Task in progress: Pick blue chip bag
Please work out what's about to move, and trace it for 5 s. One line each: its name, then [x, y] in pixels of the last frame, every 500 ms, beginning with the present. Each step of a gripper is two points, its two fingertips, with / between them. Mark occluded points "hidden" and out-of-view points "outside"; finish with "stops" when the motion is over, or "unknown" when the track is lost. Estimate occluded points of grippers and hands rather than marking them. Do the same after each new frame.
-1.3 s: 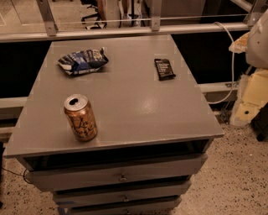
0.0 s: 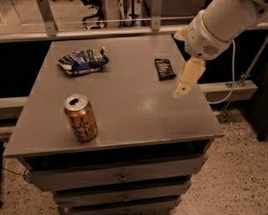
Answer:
blue chip bag: [83, 62] [83, 62] [83, 62] [83, 62] [83, 62] [83, 62] [83, 62] [83, 60] [82, 58] [87, 48] [92, 38]
robot gripper: [177, 97]/[178, 89] [157, 89]/[158, 82] [139, 81]/[140, 74] [121, 73]/[122, 66] [103, 63]/[105, 57] [89, 64]/[90, 56] [78, 66]/[80, 57] [79, 65]/[80, 55] [80, 63]/[81, 55] [86, 51]/[86, 45] [91, 40]/[92, 34]

